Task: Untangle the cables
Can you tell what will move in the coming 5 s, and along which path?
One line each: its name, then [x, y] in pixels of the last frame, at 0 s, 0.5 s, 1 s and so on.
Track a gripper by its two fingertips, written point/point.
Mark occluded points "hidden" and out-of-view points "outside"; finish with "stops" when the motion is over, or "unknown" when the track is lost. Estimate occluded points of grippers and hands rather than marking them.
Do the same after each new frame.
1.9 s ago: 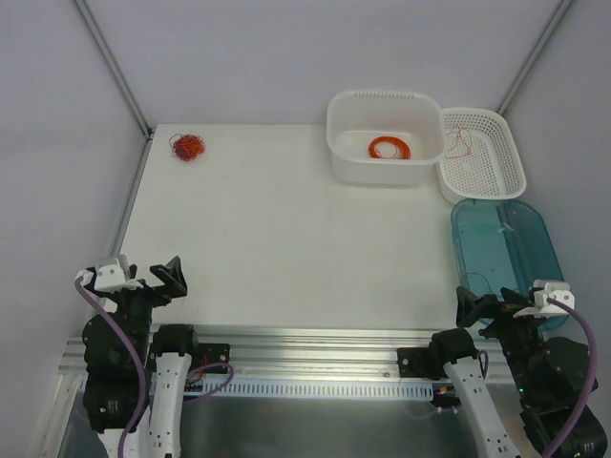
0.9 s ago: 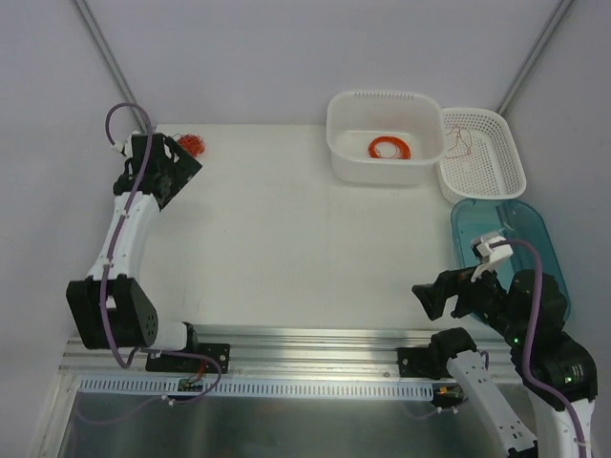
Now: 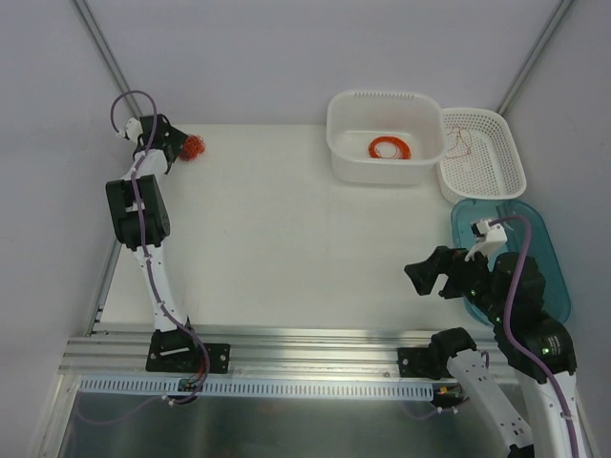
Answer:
tangled bundle of red and dark cables: [188, 147] [190, 147] [221, 175] [286, 235] [307, 273] stops
single thin red cable: [188, 147] [190, 147] [221, 175] [286, 235] [307, 273] stops
robot's left gripper: [170, 163]/[182, 140] [186, 159]/[187, 156] [206, 180]/[207, 179] [275, 228]/[276, 228] [289, 276]/[296, 276] [272, 277]/[288, 274] [266, 280]/[282, 277] [262, 285]/[279, 281] [263, 286]/[280, 282] [263, 287]/[281, 283] [263, 290]/[281, 287]
robot's right gripper: [407, 266]/[438, 264] [405, 266]/[435, 265] [401, 273]/[432, 269] [390, 288]/[416, 278] [362, 293]/[384, 282] [314, 282]/[325, 274] [297, 273]/[301, 271] [304, 268]/[308, 266] [304, 272]/[308, 271] [296, 268]/[301, 267] [301, 269]/[301, 269]

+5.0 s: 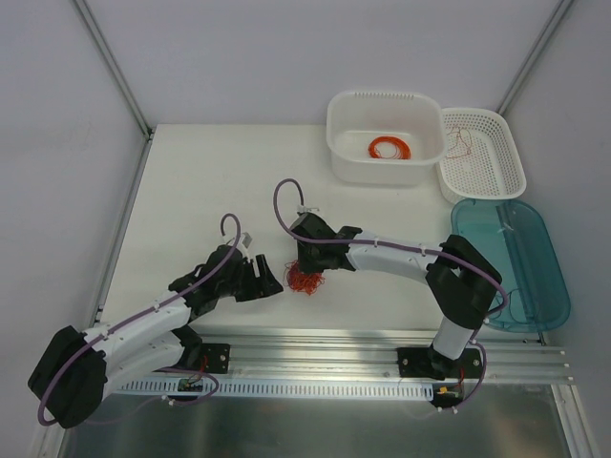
tangled bundle of red and dark cables: [305, 277] [304, 273] [303, 264] [302, 255] [276, 238] [264, 236] [263, 238] [263, 240] [265, 244] [256, 231] [235, 226]
single thin red cable: [305, 277] [304, 273] [303, 264] [302, 255] [275, 238] [262, 235] [261, 237] [261, 240] [264, 244] [253, 232] [231, 226]
robot's left gripper: [263, 291]/[281, 287] [270, 283]/[288, 281] [283, 272]/[299, 269] [276, 261]/[290, 255] [255, 245]/[256, 244] [247, 244]/[248, 244] [252, 254]/[253, 254] [252, 255]/[254, 254] [244, 256]/[246, 255] [233, 242]/[234, 241] [206, 225]/[207, 224]
robot's right gripper: [301, 269]/[301, 269] [301, 258]/[301, 258] [297, 255]/[297, 255] [304, 234]/[304, 234] [357, 192]/[357, 192] [335, 229]/[344, 226] [282, 269]/[296, 258] [274, 268]/[283, 259] [299, 252]/[299, 252] [386, 189]/[386, 189] [445, 181]/[445, 181]

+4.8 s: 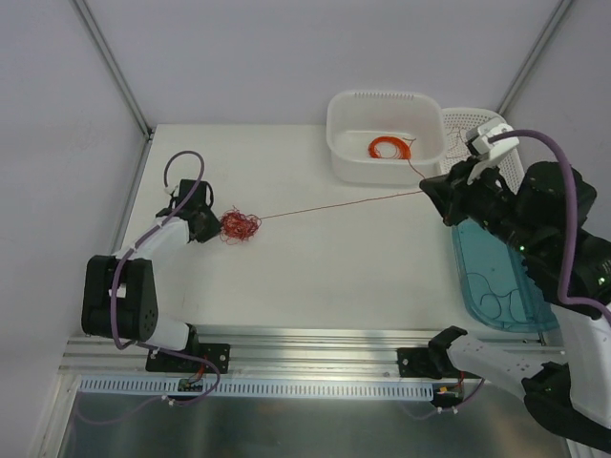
tangled bundle of red and dark cables: [243, 225] [221, 227] [224, 227] [255, 238] [271, 257] [271, 262] [271, 262] [283, 250] [295, 238] [300, 246] [305, 254]
single thin red cable: [239, 225] [216, 227] [219, 226] [252, 237] [269, 257] [269, 262] [269, 262] [280, 250] [292, 237] [298, 246] [303, 255]
robot's left gripper: [216, 232]/[217, 232] [193, 221]/[194, 220] [190, 229]/[191, 228] [249, 245]/[250, 244] [264, 268]/[265, 268] [260, 276]/[262, 276] [259, 276]/[260, 275] [249, 276]/[250, 275] [261, 249]/[262, 248] [251, 252]/[274, 249] [278, 269]/[298, 269]
robot's right gripper: [424, 181]/[424, 181] [460, 185]/[460, 185] [412, 216]/[412, 216] [340, 260]/[358, 252] [281, 265]/[295, 256] [263, 262]/[273, 252] [265, 271]/[269, 266] [276, 245]/[276, 245] [328, 220]/[328, 220] [308, 218]/[308, 218] [309, 205]/[309, 205]

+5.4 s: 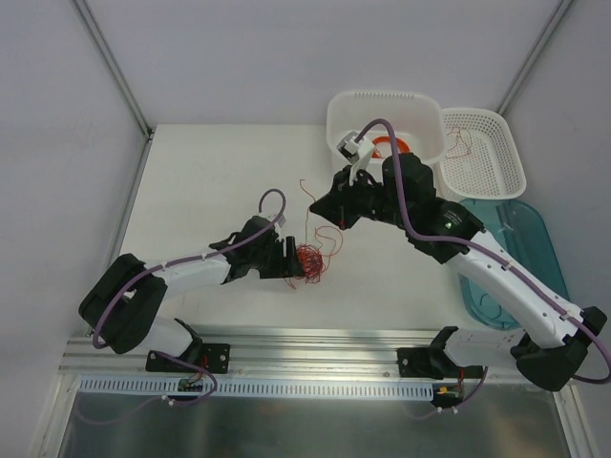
tangled bundle of red and dark cables: [308, 260] [308, 257] [307, 253] [304, 249] [273, 219] [239, 213] [234, 217] [264, 235] [286, 253] [283, 255] [310, 254]
single thin red cable: [307, 262] [307, 258] [306, 254] [303, 250] [270, 219] [235, 211] [231, 215] [263, 233] [285, 251] [279, 249] [284, 242]
robot's left gripper: [286, 274]/[304, 273] [285, 268]/[303, 265] [280, 254]/[299, 251] [284, 253]/[298, 250] [251, 229]/[262, 224] [193, 217]/[205, 210] [215, 223]/[219, 221] [264, 234]/[265, 234] [282, 248]/[283, 248] [286, 249]/[288, 249] [267, 234]/[268, 235]
robot's right gripper: [311, 207]/[311, 207] [317, 215]/[317, 215] [323, 220]/[323, 220] [325, 222]/[325, 222] [381, 211]/[381, 211] [452, 203]/[452, 203] [354, 246]/[360, 242] [319, 244]/[340, 234] [293, 254]/[313, 251] [284, 252]/[284, 252] [316, 242]/[316, 242]

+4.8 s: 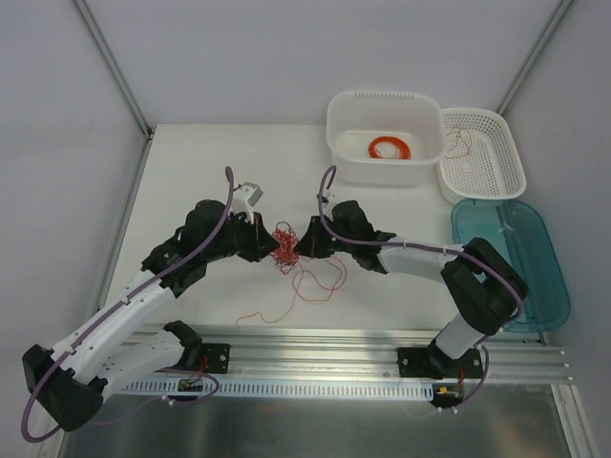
tangled bundle of red and dark cables: [287, 252] [344, 256] [372, 251] [376, 240] [361, 251] [361, 252] [352, 254] [337, 257] [325, 263] [315, 260] [296, 234]
single thin red cable: [284, 245] [285, 237] [283, 243] [275, 236] [282, 245] [291, 249] [287, 259] [275, 275] [265, 285] [261, 286] [261, 279]
robot's left gripper: [278, 242]/[279, 243] [223, 207]/[225, 207] [194, 248]/[196, 247] [176, 250]/[177, 249] [194, 243]/[200, 238] [225, 247]/[252, 236] [257, 234]/[284, 233] [278, 230]/[303, 237] [297, 248]/[318, 255] [304, 258]/[305, 258] [280, 228]/[281, 227]
robot's right gripper: [295, 250]/[295, 250] [374, 256]/[374, 256] [399, 243]/[399, 243] [403, 230]/[403, 230] [376, 249]/[392, 250] [366, 253]/[383, 251] [368, 247]/[385, 252] [355, 250]/[355, 250] [338, 254]/[338, 254] [332, 254]/[332, 254] [364, 232]/[364, 232]

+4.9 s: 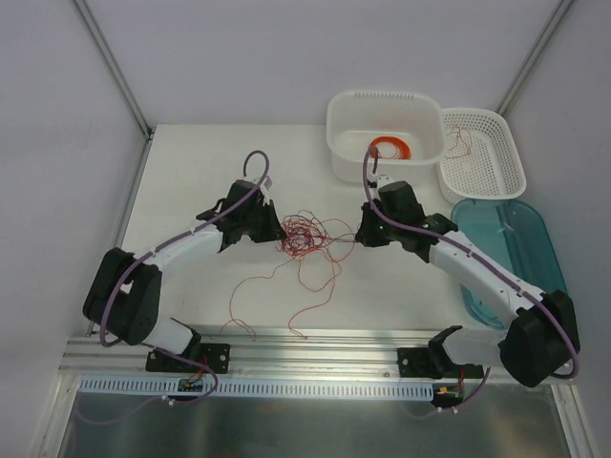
tangled bundle of red and dark cables: [305, 238] [262, 221] [277, 236] [287, 246] [285, 246] [279, 246] [265, 246] stops
single thin red cable: [266, 280] [240, 276] [250, 283] [257, 288] [261, 289] [291, 269] [351, 203] [388, 174] [446, 129] [492, 103] [493, 122]
robot's left gripper: [281, 235]/[282, 235] [239, 222]/[241, 221] [270, 241]/[272, 240] [273, 240]/[274, 240] [272, 240]/[273, 239] [260, 243]/[261, 242] [240, 245]/[242, 244] [222, 248]/[236, 242] [211, 249]/[243, 246] [213, 253]/[245, 251] [214, 255]/[246, 253]
robot's right gripper: [359, 237]/[359, 237] [388, 216]/[388, 216] [332, 243]/[350, 240] [292, 265]/[307, 264] [294, 272]/[294, 272] [315, 239]/[315, 239] [376, 175]/[376, 175] [419, 146]/[419, 146] [473, 107]/[473, 107] [533, 66]/[533, 66] [523, 102]/[523, 102]

